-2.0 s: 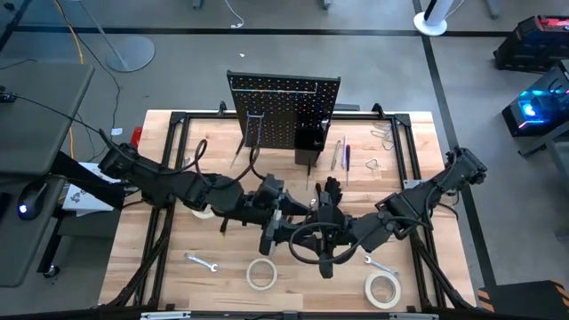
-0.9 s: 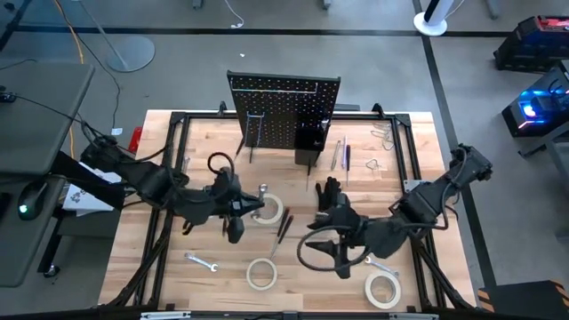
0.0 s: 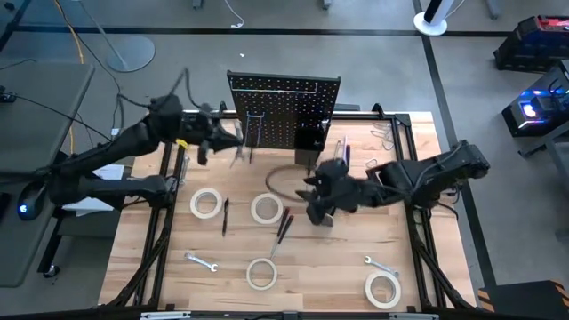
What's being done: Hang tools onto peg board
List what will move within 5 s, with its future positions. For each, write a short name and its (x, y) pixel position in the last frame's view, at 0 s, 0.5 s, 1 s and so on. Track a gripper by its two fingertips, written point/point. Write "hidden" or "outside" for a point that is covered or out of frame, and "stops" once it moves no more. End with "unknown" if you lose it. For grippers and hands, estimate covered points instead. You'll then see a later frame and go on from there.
silver combination wrench: (239, 141) (236, 119) (241, 114) (241, 110) (240, 106) stops
robot's left gripper: (243, 142)/(243, 142) (239, 119)/(239, 119) (244, 115)/(244, 115) (240, 105)/(240, 108) (226, 113)/(226, 120) (220, 156)/(220, 164) (209, 233)/(208, 241) (183, 260)/(183, 260) (182, 254)/(182, 254) stops
robot's right gripper: (296, 191)/(303, 181) (290, 176)/(297, 167) (290, 176)/(297, 168) (290, 177)/(297, 168) (294, 179)/(300, 170) (307, 187)/(314, 177) (312, 187)/(318, 177) stops

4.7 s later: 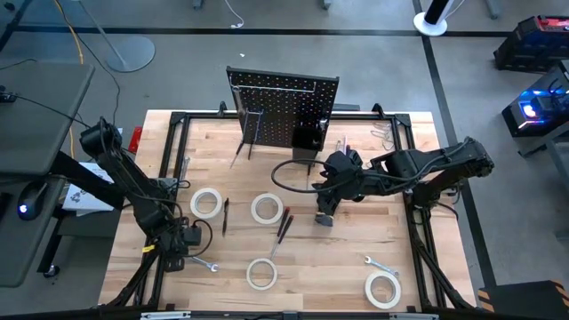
silver combination wrench: (202, 262) (212, 258) (235, 247) (250, 238) (252, 236) (260, 232) (272, 200) (262, 158) (251, 145) (249, 153) (246, 180)
red and black screwdriver: (280, 229) (280, 229) hidden hidden hidden (298, 242) (312, 249) (328, 263) (334, 282) (332, 301) (321, 312)
long black screwdriver: (282, 236) (282, 236) (282, 236) (282, 236) hidden hidden (300, 229) stops
robot's left gripper: (186, 254)/(186, 254) (188, 254)/(188, 254) (219, 244)/(219, 244) (234, 236)/(234, 236) (238, 233)/(238, 233) (243, 237)/(243, 237) (234, 205)/(234, 205) (243, 147)/(243, 154) (262, 134)/(263, 148) (265, 145)/(265, 145) (254, 177)/(254, 177)
robot's right gripper: (313, 185)/(320, 175) (315, 184)/(322, 175) (291, 214)/(296, 204) (266, 241)/(263, 230) (266, 240)/(263, 229) (273, 237)/(273, 235) (282, 208)/(282, 208) (261, 159)/(261, 159) (257, 159)/(257, 159) (262, 168)/(265, 163) (311, 255)/(316, 247)

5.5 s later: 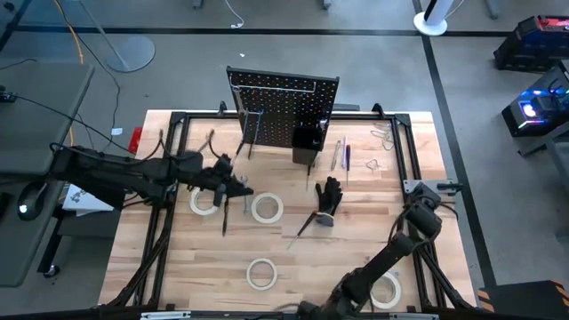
silver combination wrench: (244, 195) (251, 148) (243, 118) (247, 106) (247, 103) stops
robot's left gripper: (253, 192)/(253, 192) (258, 144)/(258, 144) (250, 118)/(250, 118) (254, 102)/(254, 102) (251, 102)/(251, 102) (249, 94)/(249, 99) (235, 102)/(236, 110) (225, 151)/(228, 157) (206, 166)/(211, 168) (196, 157)/(196, 157) (190, 167)/(190, 167)
robot's right gripper: outside (306, 279)/(306, 279) (287, 235)/(287, 235) (288, 234)/(288, 234) (289, 233)/(289, 233) (293, 233)/(293, 233) (305, 221)/(305, 221) (317, 221)/(317, 220) (319, 201)/(319, 201) (315, 189)/(315, 189) (318, 186)/(318, 186)

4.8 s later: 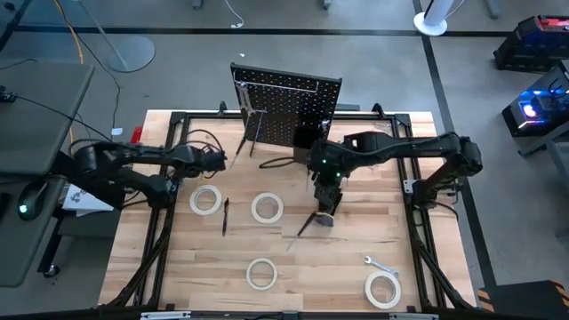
robot's left gripper: (192, 162)/(192, 162) (187, 167)/(187, 167) (192, 171)/(192, 171) (193, 169)/(193, 169) (185, 166)/(185, 166) (177, 161)/(177, 161) (192, 163)/(192, 163) (186, 157)/(186, 157) (183, 163)/(183, 163) (218, 164)/(218, 164) (246, 187)/(246, 187)
robot's right gripper: (315, 186)/(315, 186) (319, 183)/(319, 183) (320, 184)/(320, 184) (317, 181)/(317, 181) (317, 181)/(317, 181) (319, 181)/(319, 181) (319, 172)/(319, 172) stops

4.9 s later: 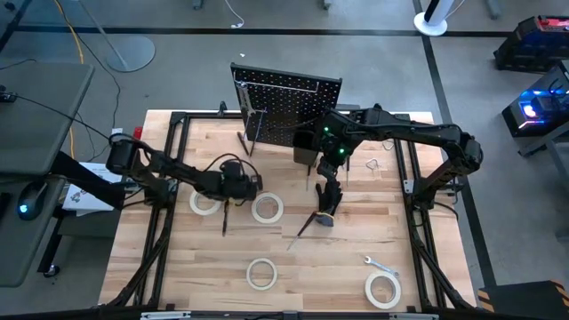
long black screwdriver: (301, 231) (301, 231) (301, 231) (301, 231) (305, 233) (315, 237) (324, 242) stops
white tape roll: (267, 208) (269, 212) (270, 215) (271, 216) (277, 215) (293, 210) (308, 205) stops
thin white tape roll: (261, 274) (261, 274) (261, 274) (261, 274) (261, 274) (261, 274) (261, 274) (281, 271) (300, 268) stops
robot's left gripper: (245, 182)/(245, 182) (255, 199)/(255, 199) (248, 207)/(248, 207) (245, 217)/(245, 217) (244, 223)/(244, 223) (244, 221)/(244, 221) (244, 221)/(244, 221) (242, 227)/(242, 227) (246, 225)/(246, 225) (245, 228)/(245, 228) (247, 230)/(247, 230)
robot's right gripper: (318, 174)/(318, 174) (325, 189)/(325, 189) (315, 211)/(315, 211) (276, 224)/(276, 224) (306, 209)/(306, 209) (283, 237)/(283, 237) (268, 274)/(268, 274) (301, 270)/(301, 270) (297, 238)/(297, 238) (290, 216)/(290, 216) (290, 212)/(290, 212)

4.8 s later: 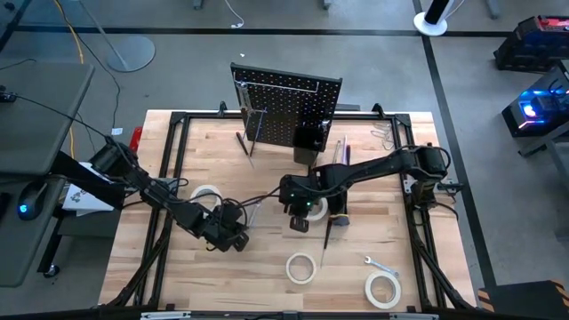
silver combination wrench: (253, 215) (257, 219) (256, 223) (256, 227) (258, 228) (265, 224) (267, 191) (260, 160) (260, 163) stops
robot's left gripper: (246, 228)/(246, 228) (248, 234)/(248, 234) (245, 242)/(245, 242) (246, 243)/(246, 243) (250, 241)/(250, 241) (246, 231)/(246, 231) (237, 192)/(237, 192) (247, 157)/(247, 162) (268, 169)/(267, 176) (264, 170)/(264, 171) (265, 171)/(265, 171)
robot's right gripper: (290, 214)/(290, 214) (283, 216)/(283, 216) (269, 214)/(269, 214) (257, 224)/(267, 224) (256, 223)/(265, 225) (265, 225)/(266, 225) (263, 192)/(263, 192) (257, 158)/(257, 158) (256, 163)/(256, 163) (270, 170)/(271, 166) (289, 170)/(290, 157)

